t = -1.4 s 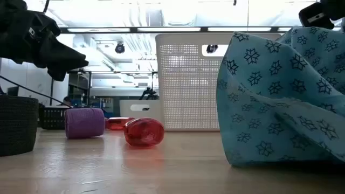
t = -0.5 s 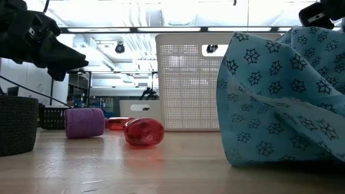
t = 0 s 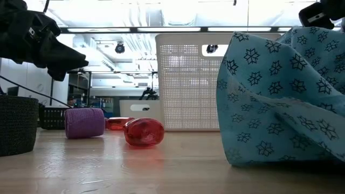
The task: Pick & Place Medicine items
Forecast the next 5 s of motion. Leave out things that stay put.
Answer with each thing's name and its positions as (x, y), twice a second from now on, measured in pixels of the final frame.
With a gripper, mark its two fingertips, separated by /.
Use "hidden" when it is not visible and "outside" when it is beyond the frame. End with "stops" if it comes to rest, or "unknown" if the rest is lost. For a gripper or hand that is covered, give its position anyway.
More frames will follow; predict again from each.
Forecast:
robot's left gripper: (87, 63)/(84, 57) (87, 63)/(84, 57) (87, 63)/(84, 57) (87, 63)/(84, 58) (87, 63)/(84, 57) (87, 63)/(84, 57) (87, 63)/(84, 57) (87, 63)/(84, 57) (87, 63)/(84, 57) (93, 42)/(91, 36) (98, 51)/(103, 45)

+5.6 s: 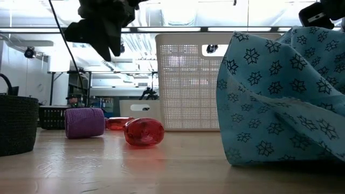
purple bandage roll: (85, 123) (85, 123) (85, 123) (85, 123) (85, 123) (86, 122) (87, 105) (82, 75) (75, 69) (72, 77) (69, 87)
robot's left gripper: (110, 63)/(118, 58) (101, 84)/(119, 77) (92, 99)/(105, 96) (77, 124)/(93, 122) (76, 131)/(91, 129) (79, 131)/(91, 129) (85, 116)/(97, 110) (75, 79)/(88, 72) (68, 73)/(82, 71) (66, 82)/(75, 82) (68, 91)/(75, 91)

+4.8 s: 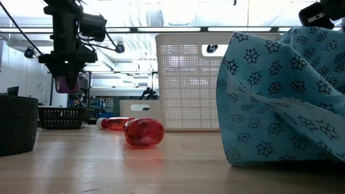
purple bandage roll: (67, 85) (71, 92) (70, 100) (68, 109) (67, 116) stops
robot's left gripper: (63, 89)/(71, 89) (67, 95)/(73, 97) (65, 105)/(70, 108) (67, 114)/(71, 118) (66, 118)/(70, 122) (65, 118)/(70, 122) (64, 117)/(69, 122) (70, 100)/(79, 102) (60, 82)/(77, 78) (40, 74)/(59, 62) (41, 85)/(60, 69)

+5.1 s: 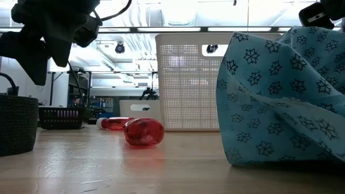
black bandage roll: (9, 126) (9, 126) (9, 126) (9, 126) (9, 126) (9, 126) (11, 125) (13, 125) (14, 125) (15, 105) (29, 77)
robot's left gripper: (42, 85)/(61, 67) (42, 54)/(43, 24) (46, 60)/(26, 36) (22, 51)/outside (29, 74)/outside (29, 98)/outside (31, 119)/outside (32, 120)/(3, 119) (30, 120)/(9, 119) (32, 106)/(13, 95) (42, 82)/(42, 65)

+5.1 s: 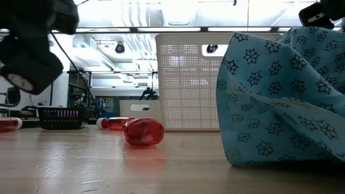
black bandage roll: (32, 72) (42, 75) (51, 78) (59, 83) (60, 92) (62, 101) (63, 107) (62, 110) (61, 113) stops
robot's left gripper: (47, 79)/(50, 64) (40, 83)/(50, 72) (33, 83)/(40, 77) (64, 88)/(67, 85) (60, 102)/(60, 102) (69, 106)/(68, 106) (64, 110)/(63, 110) (68, 111)/(67, 111) (70, 111)/(68, 112) (78, 98)/(80, 97) (60, 86)/(68, 86)

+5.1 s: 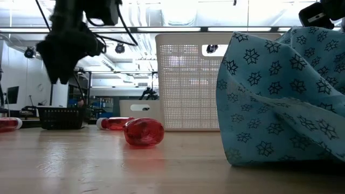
pink bandage roll: hidden hidden hidden hidden hidden hidden hidden hidden (23, 82) (67, 54) (82, 52)
robot's left gripper: (54, 84)/(63, 84) outside/(13, 66) outside outside outside outside outside outside (28, 86)/(39, 79) (76, 59)/(82, 49) (88, 60)/(93, 53)

